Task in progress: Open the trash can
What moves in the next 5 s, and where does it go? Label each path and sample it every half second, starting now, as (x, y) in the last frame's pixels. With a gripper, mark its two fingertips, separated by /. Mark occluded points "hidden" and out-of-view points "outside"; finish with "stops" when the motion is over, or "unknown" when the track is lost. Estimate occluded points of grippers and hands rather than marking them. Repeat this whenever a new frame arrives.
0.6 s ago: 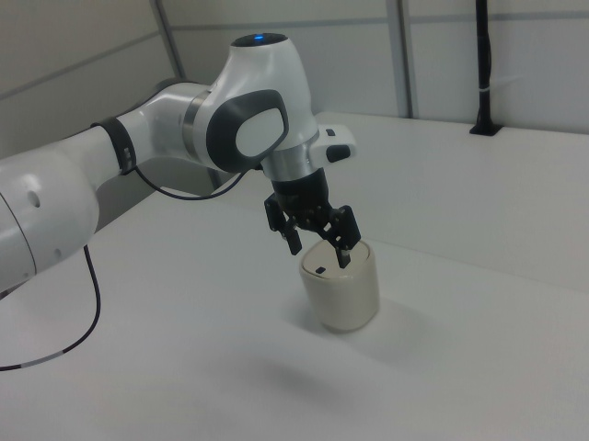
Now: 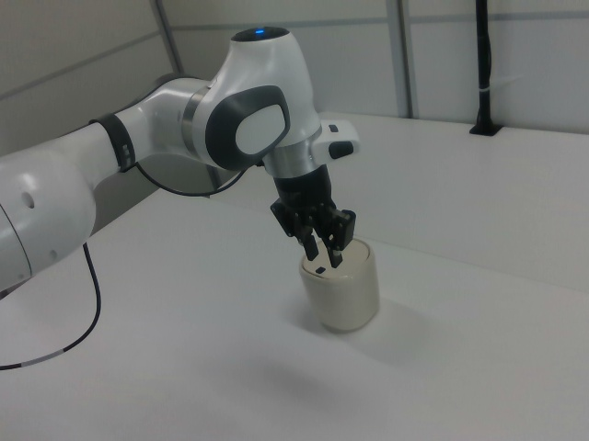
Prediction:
cream trash can lid: (336, 256) (336, 256) (336, 257) (336, 257) (336, 258) (340, 246) (346, 226) stops
gripper: (339, 264)/(316, 258) (320, 254)/(319, 254) (330, 239)/(330, 239) (326, 252)/(325, 251) (330, 264)/(330, 264) (328, 255)/(328, 255) (313, 241)/(297, 237) (325, 247)/(286, 236) (329, 245)/(284, 233) (337, 250)/(292, 237) (335, 251)/(291, 238)

